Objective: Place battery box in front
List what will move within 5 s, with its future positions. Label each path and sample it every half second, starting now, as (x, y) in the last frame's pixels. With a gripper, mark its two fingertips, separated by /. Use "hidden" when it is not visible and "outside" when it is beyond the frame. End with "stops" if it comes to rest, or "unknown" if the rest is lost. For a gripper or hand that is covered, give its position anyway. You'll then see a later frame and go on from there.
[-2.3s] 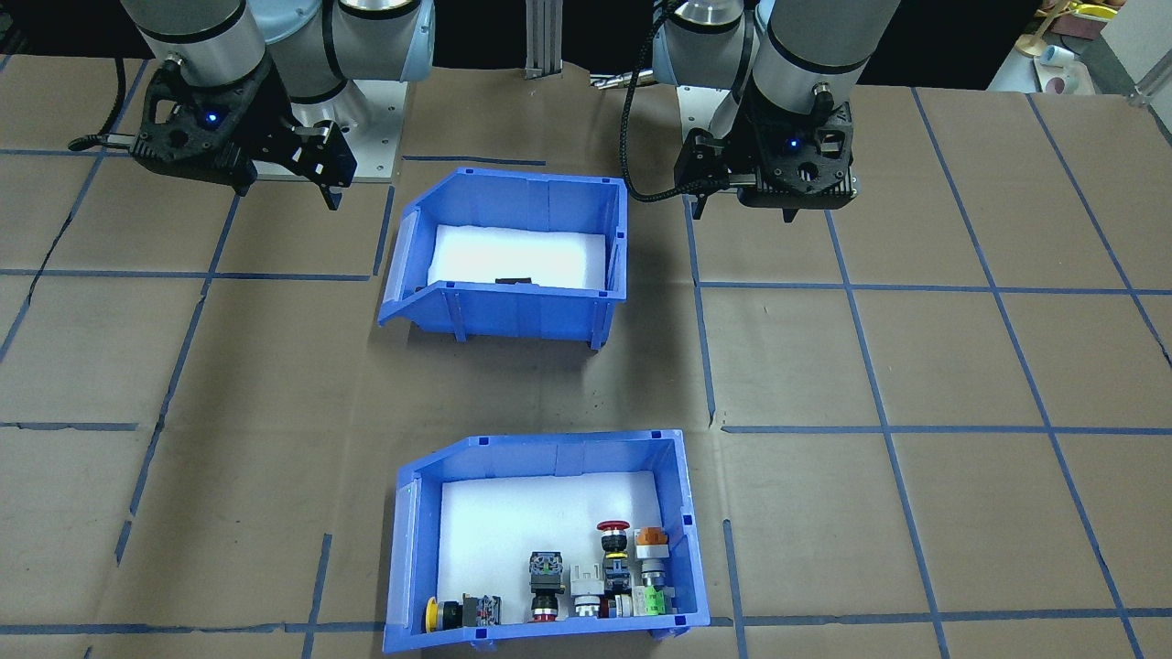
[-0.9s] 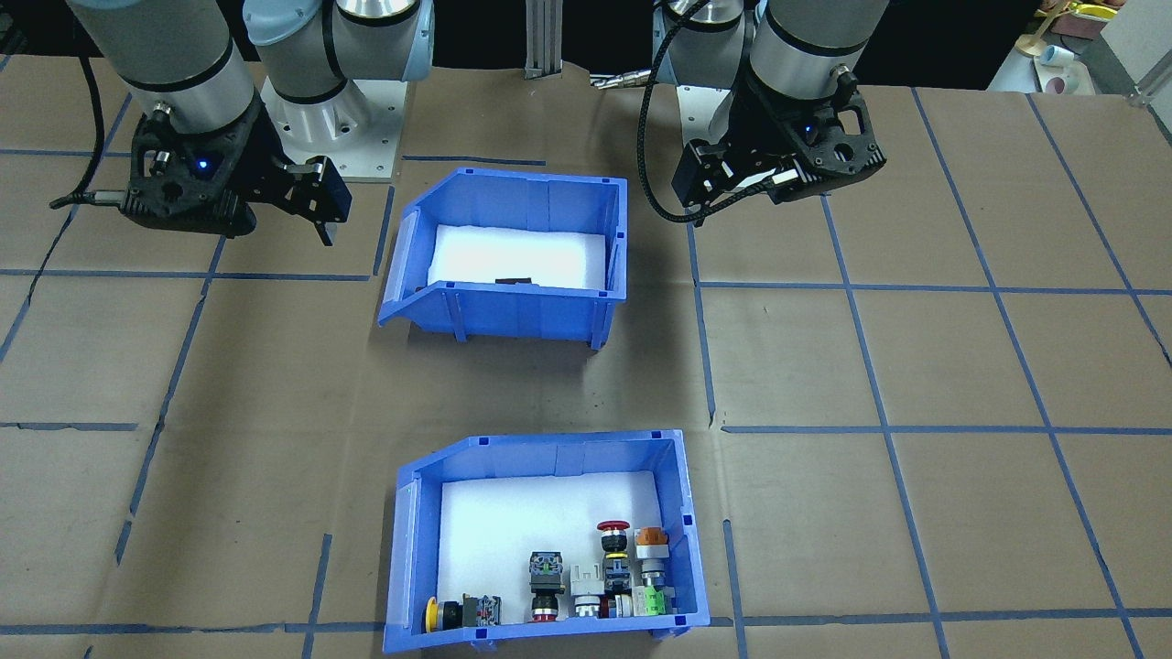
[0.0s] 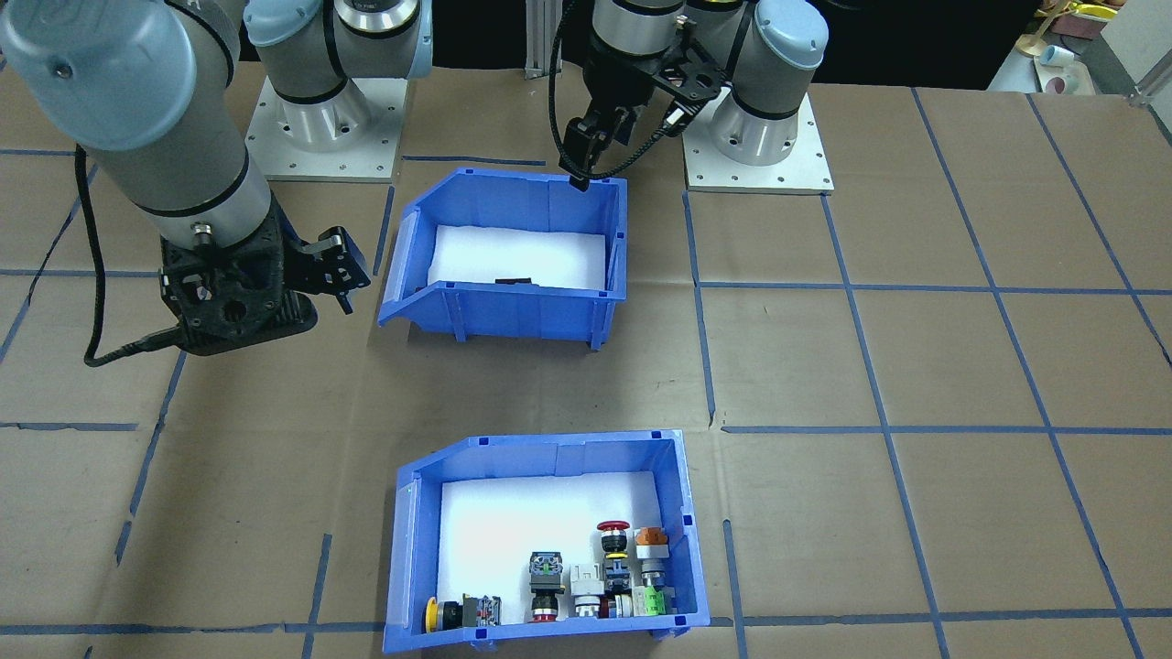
blue bin with black batteries: (511, 256) (511, 256) (511, 256) (512, 256) (515, 254) (521, 250) (556, 253) (611, 265) (625, 332) (629, 414) (624, 484)
blue bin with colourful push buttons: (544, 540) (544, 540) (544, 540) (544, 540) (544, 540) (544, 538) (498, 543) (409, 556) (323, 509) (237, 447) (168, 395)
left gripper: (348, 311)/(255, 329) (416, 351)/(357, 380) (483, 390)/(459, 431) (538, 423)/(535, 465) (575, 446)/(574, 475) (589, 462)/(588, 480) (533, 472)/(531, 485) (445, 484)/(442, 499) (342, 435)/(337, 449) (234, 370)/(229, 382) (146, 315)/(141, 325)
right gripper: (580, 189)/(634, 146) (570, 189)/(605, 149) (559, 189)/(576, 152) (551, 187)/(556, 157) (547, 182)/(550, 165) (547, 176)/(549, 168) (575, 185)/(577, 177) (620, 209)/(622, 200) (642, 273)/(645, 263) (658, 348)/(661, 337) (661, 414)/(665, 403)

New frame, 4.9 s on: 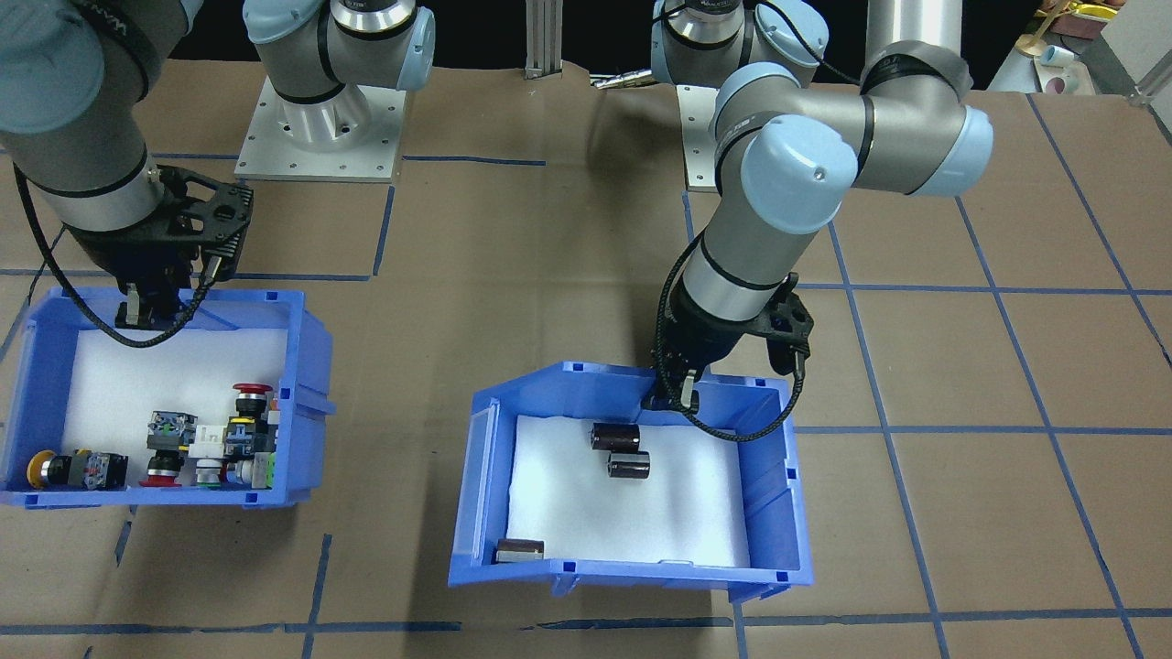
blue bin with black batteries: (632, 480) (589, 502) (547, 525) (522, 538) stops
blue bin with colourful push buttons: (168, 397) (167, 385) (166, 372) (188, 352) (244, 321) (301, 291) (366, 271) (439, 260) (465, 268) (478, 279) (485, 285)
left gripper: (146, 317)/(141, 328) (146, 305)/(140, 316) (145, 294)/(140, 304) (171, 275)/(166, 284) (237, 245)/(233, 253) (303, 214)/(299, 222) (377, 196)/(374, 204) (457, 190)/(455, 197) (487, 199)/(486, 207) (504, 211)/(502, 220) (512, 218)/(509, 228)
right gripper: (670, 408)/(674, 397) (623, 437)/(627, 425) (576, 466)/(581, 452) (569, 441)/(588, 430) (622, 336)/(674, 334) (674, 231)/(761, 238) (703, 176)/(804, 189) (711, 167)/(809, 183) (721, 165)/(817, 182) (732, 165)/(826, 183) (747, 169)/(842, 184)

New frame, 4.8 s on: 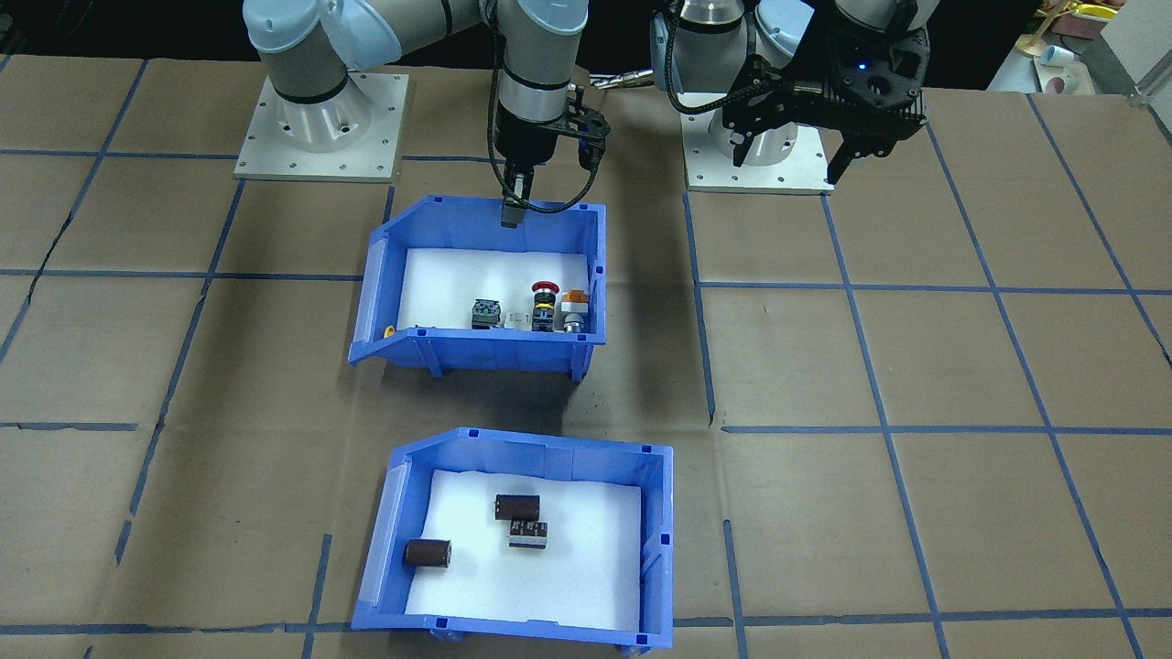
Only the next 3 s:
left gripper: (513, 218)/(511, 227) (510, 218)/(507, 230) (497, 216)/(484, 238) (477, 214)/(445, 250) (427, 219)/(362, 258) (366, 229)/(272, 253) (328, 236)/(230, 234)
right gripper: (738, 165)/(831, 183) (757, 174)/(854, 186) (763, 182)/(862, 191) (760, 190)/(859, 199) (754, 195)/(852, 205) stops

